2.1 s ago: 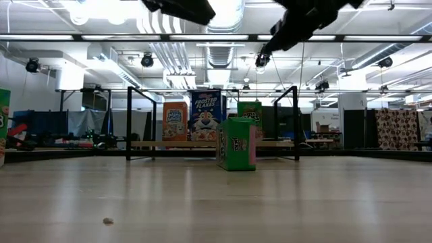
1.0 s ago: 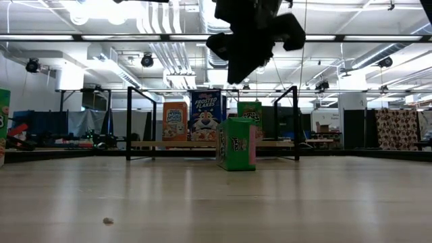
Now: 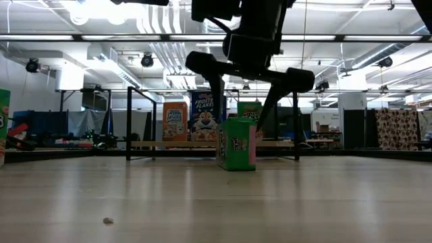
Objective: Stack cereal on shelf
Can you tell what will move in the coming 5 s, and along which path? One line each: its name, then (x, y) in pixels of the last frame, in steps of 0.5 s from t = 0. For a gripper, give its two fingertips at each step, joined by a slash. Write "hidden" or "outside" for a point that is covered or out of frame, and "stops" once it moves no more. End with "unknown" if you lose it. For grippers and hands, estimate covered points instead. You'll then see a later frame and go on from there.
green Apple Jacks cereal box: (236, 144) (239, 143) (251, 101) (263, 56) (246, 28) (237, 23) (237, 23) (237, 23) (237, 33) (236, 41) (236, 44)
robot's left gripper: (165, 1)/outside (165, 1)/outside outside outside outside (209, 21)/(216, 8) (218, 41)/(226, 31) (221, 40)/(226, 32) (221, 39)/(225, 32) (218, 57)/(224, 53) (218, 58)/(223, 55)
robot's right gripper: (257, 131)/(220, 123) (256, 141)/(226, 136) (250, 125)/(232, 121) (262, 44)/(250, 46) (244, 1)/(240, 8) outside/(235, 6) outside/(236, 6) outside/(236, 7) outside/(236, 9) (246, 7)/(243, 20) (235, 27)/(231, 36)

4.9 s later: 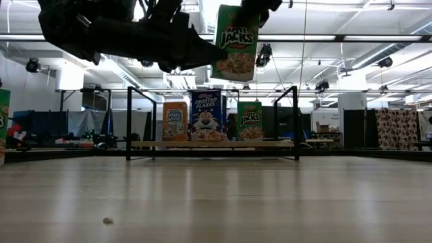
green Apple Jacks cereal box: (236, 43) (235, 53) (235, 52) (237, 54) (242, 67) (251, 89) (254, 101) (253, 109) (256, 114) (259, 116) (261, 117)
robot's left gripper: (218, 58)/(223, 54) (216, 66)/(222, 64) (216, 66)/(222, 63) (215, 62)/(222, 58) (199, 41)/(205, 35) (185, 22)/(189, 13) (186, 24)/(189, 15) stops
robot's right gripper: (235, 27)/(232, 36) (237, 26)/(233, 35) (240, 29)/(236, 36) (241, 30)/(238, 36) (249, 52)/(247, 55) (255, 76)/(254, 78) (252, 87)/(251, 89) (253, 94)/(253, 95) (256, 99)/(255, 100) (255, 99)/(255, 100) (252, 85)/(252, 87)

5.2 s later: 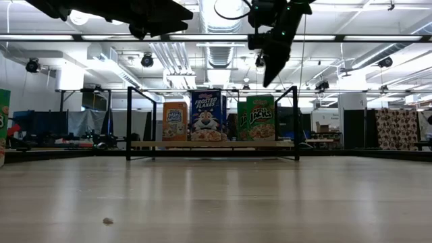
green Apple Jacks cereal box: (261, 117) (261, 117) (257, 118) (254, 118) (253, 118) stops
robot's left gripper: (186, 25)/(189, 16) (186, 25)/(189, 16) (186, 26)/(189, 17) (186, 26)/(189, 17) (185, 27)/(189, 18) (185, 27)/(189, 18) (180, 44)/(186, 38) (177, 73)/(179, 72) (185, 97)/(185, 97) (186, 102)/(186, 102) (190, 99)/(190, 99)
robot's right gripper: (263, 87)/(263, 88) (271, 91)/(271, 91) (273, 99)/(273, 99) (268, 98)/(268, 98) (266, 103)/(266, 103) (272, 103)/(272, 103) (257, 89)/(257, 89) (249, 78)/(249, 78) (254, 83)/(254, 83) stops

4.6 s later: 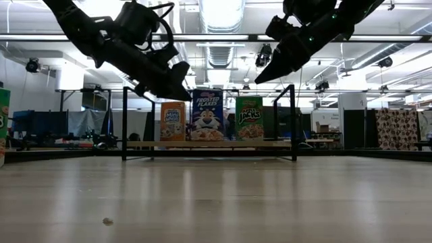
robot's left gripper: (189, 99)/(189, 99) (190, 98)/(190, 98) (191, 66)/(191, 66) (194, 97)/(194, 97) (201, 95)/(201, 95) (197, 97)/(197, 97) (197, 98)/(197, 98) (197, 98)/(197, 98) (196, 98)/(196, 98) (201, 91)/(201, 91) (203, 89)/(203, 89)

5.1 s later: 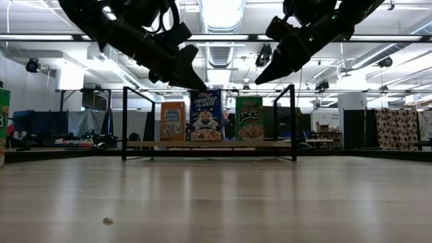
green Apple Jacks cereal box: (1, 127) (1, 127) (1, 127) (1, 127) (1, 127) (1, 127) (1, 127) (3, 127) (4, 127) (6, 125) (46, 98)
robot's left gripper: (204, 88)/(204, 88) (203, 62)/(203, 62) (102, 65)/(102, 65) (36, 61)/(37, 61) outside/(6, 67) outside outside outside outside outside (15, 78)/(25, 77)
robot's right gripper: (255, 84)/(255, 84) (255, 84)/(255, 84) (256, 85)/(256, 85) (257, 87)/(257, 87) (257, 87)/(257, 87) (257, 87)/(257, 87) (258, 87)/(258, 87) (259, 89)/(259, 89) (259, 89)/(259, 89) (259, 89)/(259, 89) (263, 93)/(263, 93)

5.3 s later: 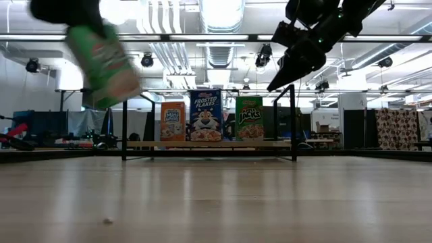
green Apple Jacks cereal box: (104, 67) (192, 27) (231, 47) (257, 68) (257, 79) (255, 90) (252, 101) (248, 108) (243, 115) stops
robot's left gripper: (93, 47)/(100, 40) (176, 8)/(180, 2) (220, 27)/(223, 27) (246, 48)/(248, 49) (246, 62)/(249, 63) (247, 69)/(250, 68) (244, 81)/(247, 81) (242, 87)/(247, 87) stops
robot's right gripper: (267, 91)/(267, 91) (281, 78)/(281, 78) (287, 55)/(287, 55) (291, 41)/(291, 41) (292, 41)/(292, 41) (292, 41)/(292, 41) (292, 42)/(292, 42) (292, 42)/(292, 42) (292, 43)/(291, 43) (289, 47)/(289, 47) (255, 93)/(255, 93)

